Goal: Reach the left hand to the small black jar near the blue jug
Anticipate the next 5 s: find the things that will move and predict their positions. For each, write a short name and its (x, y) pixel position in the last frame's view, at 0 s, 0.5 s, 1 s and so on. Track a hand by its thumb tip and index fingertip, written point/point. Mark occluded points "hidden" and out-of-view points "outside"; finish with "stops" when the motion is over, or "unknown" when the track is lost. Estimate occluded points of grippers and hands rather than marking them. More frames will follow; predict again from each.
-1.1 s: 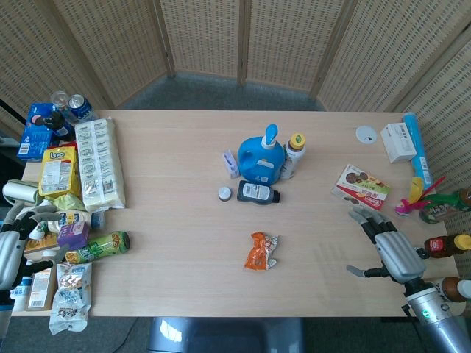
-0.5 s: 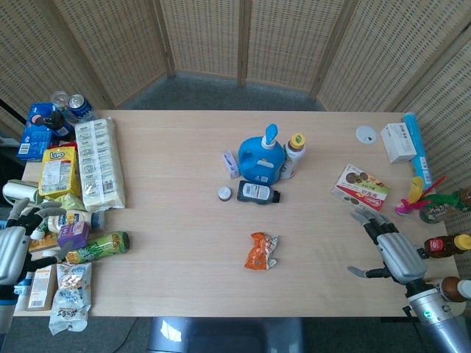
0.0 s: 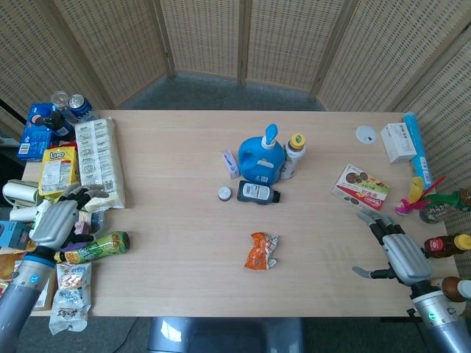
small black jar: (224, 194) (224, 194) (224, 194) (224, 194) (224, 194) (224, 194) (224, 195) (224, 196) (223, 195) (219, 194) (206, 179)
left robot hand: (105, 229)/(108, 195) (148, 207)/(152, 183) (183, 202)/(189, 175) (209, 204)/(217, 178) (223, 205)/(229, 182) (226, 206)/(232, 185) (224, 206)/(229, 186) (225, 206)/(230, 187) (223, 204)/(228, 188) (219, 201)/(224, 188) (208, 187)/(211, 172)
right robot hand: (352, 268)/(357, 213) (367, 269)/(378, 214) (378, 269)/(393, 214) (392, 272)/(411, 218) (404, 275)/(427, 221) (409, 275)/(435, 223) (409, 275)/(436, 223) (410, 275)/(437, 223) (410, 274)/(437, 223) (409, 273)/(437, 222) (393, 270)/(415, 219)

